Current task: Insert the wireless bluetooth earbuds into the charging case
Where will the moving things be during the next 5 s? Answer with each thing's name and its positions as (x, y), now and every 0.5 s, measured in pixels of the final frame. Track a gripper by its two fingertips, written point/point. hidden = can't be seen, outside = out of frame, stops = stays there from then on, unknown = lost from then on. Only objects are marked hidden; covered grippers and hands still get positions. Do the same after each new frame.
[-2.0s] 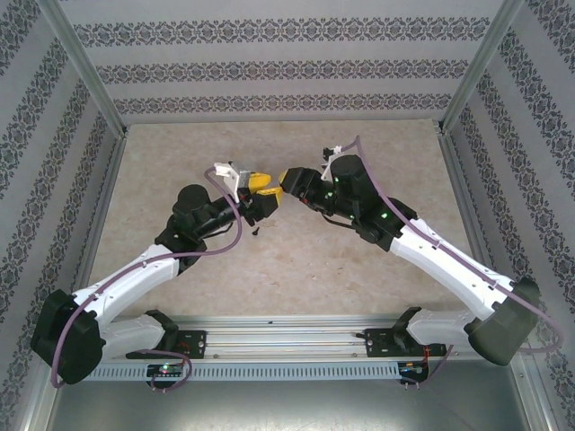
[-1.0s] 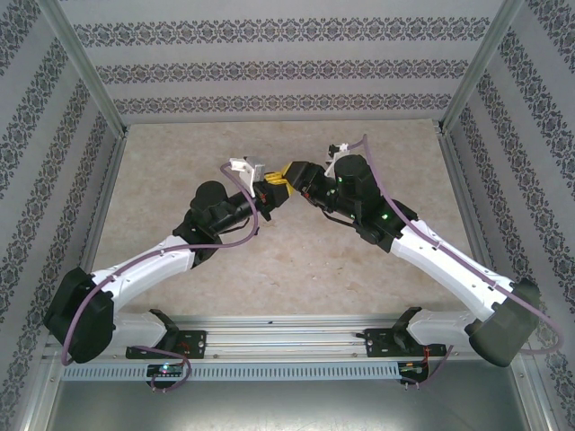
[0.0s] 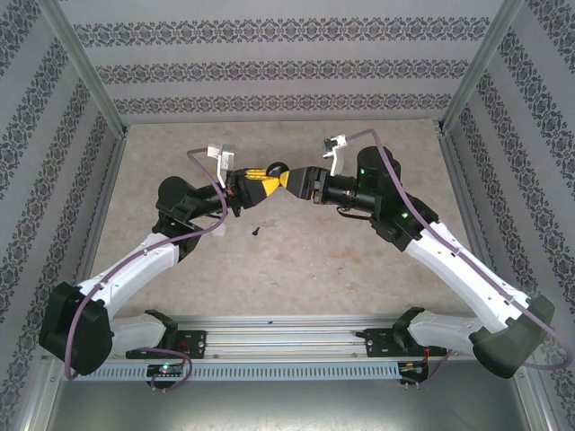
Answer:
black round charging case: (278, 172) (278, 177) (279, 182) (278, 184) (277, 186) (277, 190) stops
robot's left gripper: (277, 177)/(277, 179) (277, 182)/(277, 184) (277, 186)/(277, 188) (277, 186)/(277, 189) (277, 187)/(276, 189) (266, 183)/(265, 192) (266, 193)/(266, 203) (269, 192)/(269, 203) (272, 190)/(272, 201) (278, 196)/(278, 208) (279, 198)/(279, 203)
robot's right gripper: (281, 178)/(291, 179) (284, 163)/(291, 168) (288, 171)/(297, 178) (277, 175)/(285, 175) (276, 183)/(279, 182) (277, 189)/(279, 187) (276, 196)/(278, 193) (277, 196)/(280, 192) (279, 192)/(282, 189) (280, 189)/(283, 187) (274, 194)/(277, 192)

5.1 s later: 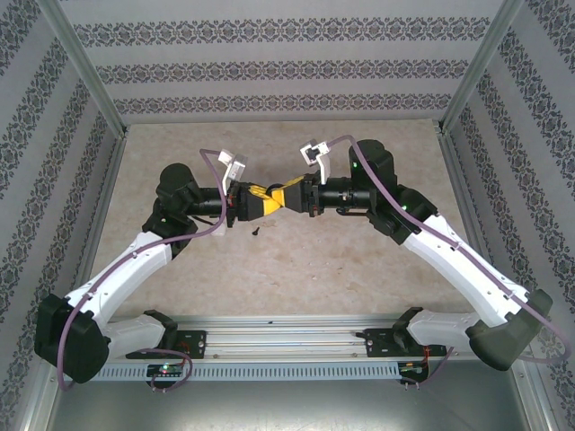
black round charging case: (277, 195) (271, 197) (266, 200) (246, 215) (232, 235) (230, 239) (231, 239) (231, 239) (233, 236) stops
robot's left gripper: (279, 201)/(279, 202) (278, 205)/(278, 207) (271, 206)/(271, 209) (247, 221)/(249, 223) (234, 240)/(235, 243) (232, 244)/(234, 247) (232, 246)/(234, 249) (233, 245)/(234, 248) (235, 241)/(236, 244) stops
robot's right gripper: (275, 195)/(277, 192) (282, 187)/(288, 185) (281, 188)/(291, 188) (274, 204)/(289, 204) (243, 222)/(256, 213) (243, 239)/(251, 222) (249, 243)/(255, 227) (253, 240)/(257, 232) (267, 234)/(271, 230) (268, 238)/(277, 234) (257, 225)/(265, 217)

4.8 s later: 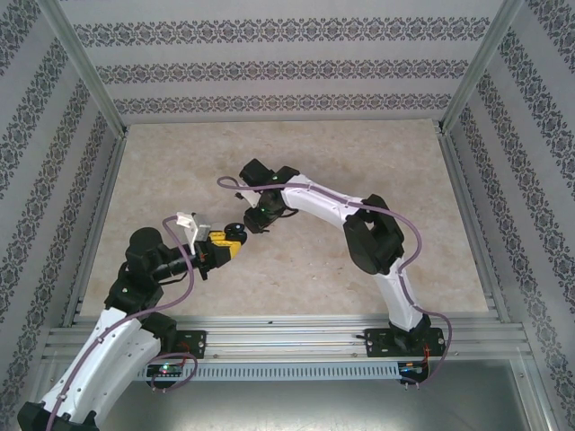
black round charging case: (235, 233) (234, 235) (235, 235) (237, 236) (243, 235) (261, 225) (272, 211) stops
robot's left gripper: (237, 239)/(238, 242) (237, 241)/(238, 244) (237, 241)/(238, 244) (237, 241)/(238, 244) (242, 239)/(243, 242) (264, 230)/(265, 233) (273, 214)/(275, 217) stops
robot's right gripper: (255, 226)/(265, 219) (260, 230)/(268, 222) (260, 235)/(267, 227) (263, 233)/(267, 229) (271, 228)/(274, 226) (280, 189)/(283, 189) (276, 203)/(278, 202) (269, 208)/(272, 207) stops

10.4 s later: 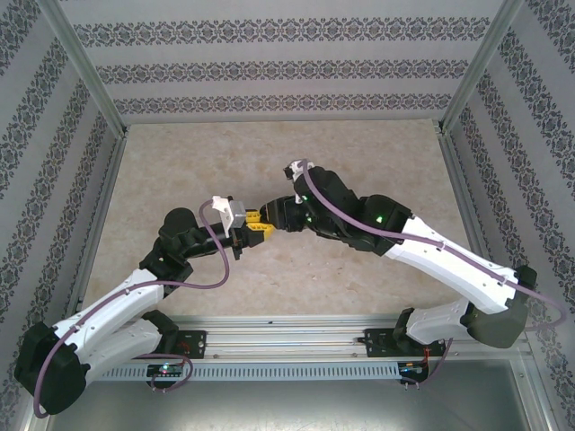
robot's right gripper: (272, 207)/(287, 203) (269, 210)/(287, 206) (271, 210)/(288, 206) (273, 209)/(289, 207) (276, 208)/(292, 206) (311, 187)/(328, 187) (303, 178)/(318, 177) (301, 176)/(314, 176) (310, 184)/(321, 184) (312, 184)/(317, 184) (304, 195)/(307, 194)

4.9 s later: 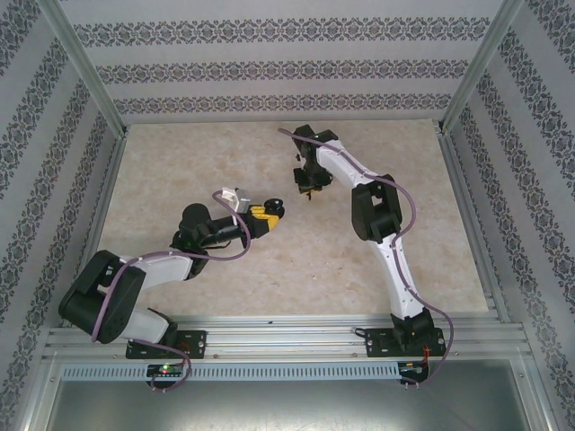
black earbud: (309, 195) (301, 196) (297, 197) hidden hidden hidden hidden hidden hidden hidden (280, 206)
robot's right gripper: (307, 192)/(310, 191) (297, 192)/(301, 191) (293, 190)/(296, 190) (290, 190)/(293, 189) (281, 194)/(284, 193) (276, 192)/(279, 190) (274, 194)/(277, 192) (277, 199)/(279, 197) (278, 205)/(281, 203) (274, 211)/(287, 203) (288, 205)/(298, 203)

